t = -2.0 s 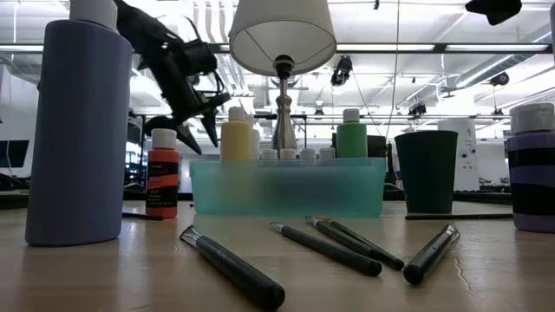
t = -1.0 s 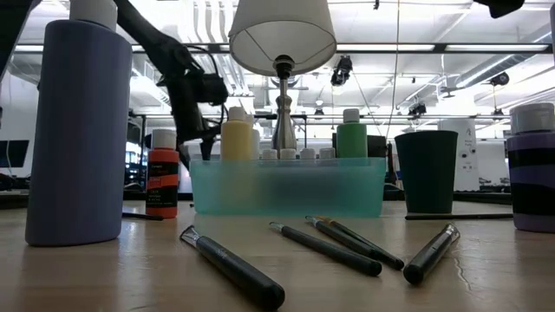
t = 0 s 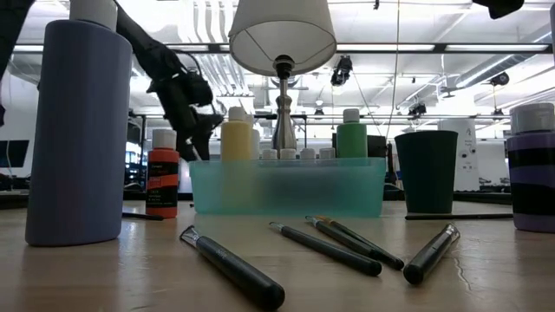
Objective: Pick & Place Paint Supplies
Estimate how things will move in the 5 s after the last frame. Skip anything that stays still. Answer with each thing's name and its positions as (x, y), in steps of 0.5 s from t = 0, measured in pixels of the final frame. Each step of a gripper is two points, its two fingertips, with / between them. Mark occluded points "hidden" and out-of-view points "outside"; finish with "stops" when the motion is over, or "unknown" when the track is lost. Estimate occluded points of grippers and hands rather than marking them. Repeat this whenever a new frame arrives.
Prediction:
robot's left gripper: (197, 159)/(206, 155) (197, 175)/(207, 172) (199, 164)/(208, 161) (195, 97)/(203, 91) (189, 15)/(192, 4) outside outside outside outside outside outside

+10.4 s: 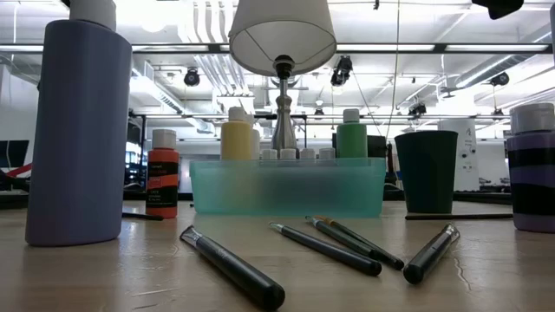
red paint bottle with white cap: hidden hidden (2, 26) (7, 65) (13, 105) (118, 72) (247, 22) (237, 43) (229, 73) (234, 87) (235, 103)
robot's left gripper: outside outside outside outside outside outside outside outside (239, 16)/(245, 9) (241, 34)/(247, 28) (242, 49)/(248, 44)

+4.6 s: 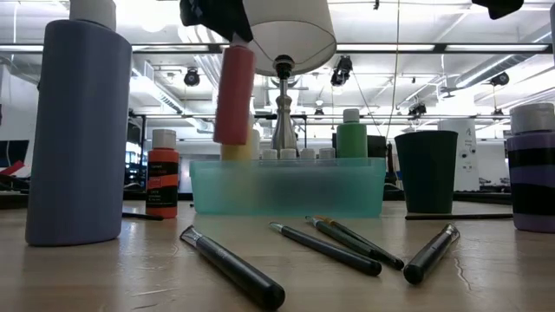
red paint bottle with white cap: (235, 89) (235, 107) (233, 125) (223, 142) (223, 157) stops
robot's left gripper: (245, 32)/(251, 26) (242, 50)/(247, 44) (233, 66)/(239, 59) (228, 82)/(233, 77) (228, 97)/(233, 92) (234, 83)/(240, 72) (225, 28)/(229, 16) (185, 28)/(197, 21) (174, 112)/(190, 107) (192, 157)/(207, 154) (196, 182)/(211, 180)

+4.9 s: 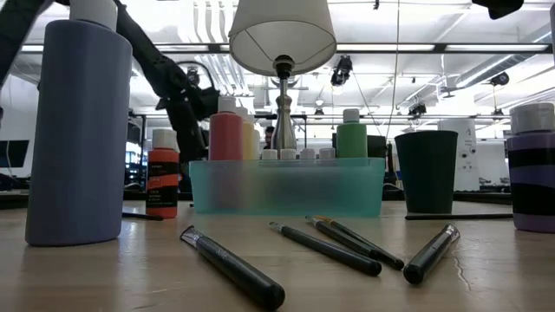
thin black paintbrush: hidden hidden hidden hidden hidden hidden hidden hidden (195, 123) (189, 70) (183, 17)
robot's left gripper: (197, 178)/(212, 175) (197, 187)/(212, 185) (198, 187)/(210, 185) (198, 188)/(210, 188) (197, 188)/(208, 188) (203, 188)/(206, 188) (211, 187)/(211, 187) (215, 154)/(215, 154) (197, 107)/(197, 107) (187, 51)/(187, 51) outside

